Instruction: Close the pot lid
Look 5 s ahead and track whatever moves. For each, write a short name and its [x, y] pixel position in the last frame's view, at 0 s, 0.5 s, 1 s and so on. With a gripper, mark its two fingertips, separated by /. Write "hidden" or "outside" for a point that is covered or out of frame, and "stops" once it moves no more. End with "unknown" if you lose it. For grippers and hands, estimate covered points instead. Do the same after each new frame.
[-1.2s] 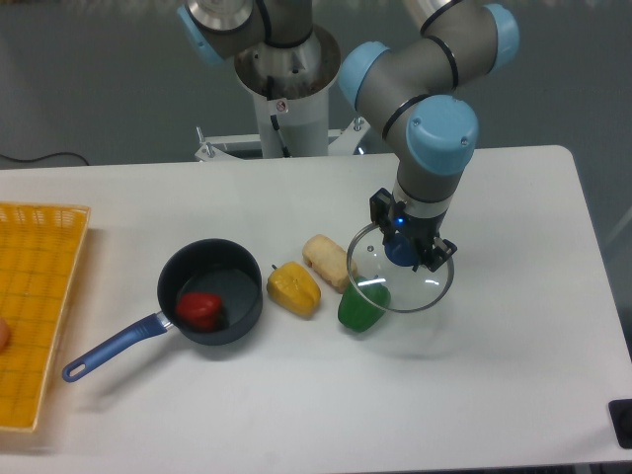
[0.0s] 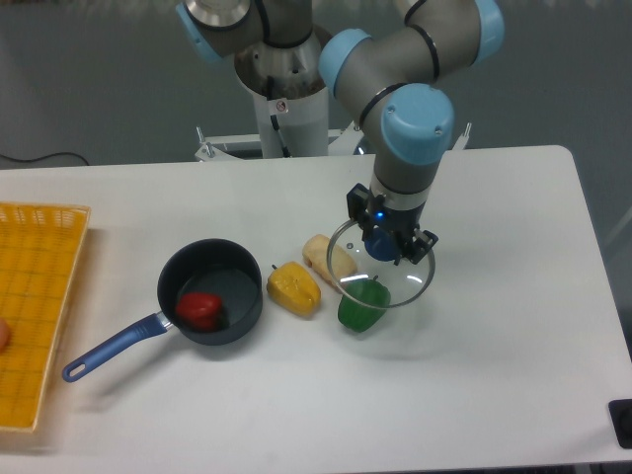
glass pot lid with blue knob: [380, 263] [344, 271] [299, 277] [261, 280] [234, 282] [217, 280] [212, 280] stops
gripper: [396, 257]/[373, 241] [359, 265]/[335, 250] [304, 273]/[280, 259] [264, 276]/[241, 263] [240, 277]/[220, 264] [221, 276]/[201, 263] [221, 277]/[201, 263] [219, 279]/[200, 265] stops

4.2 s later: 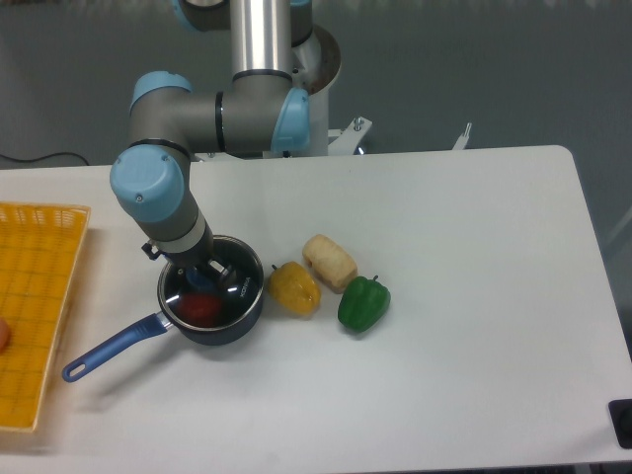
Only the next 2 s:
gripper: [219, 281]/[199, 267] [216, 282]/[196, 268] [217, 282]/[196, 267] [220, 282]/[198, 266] [228, 286]/[189, 258]

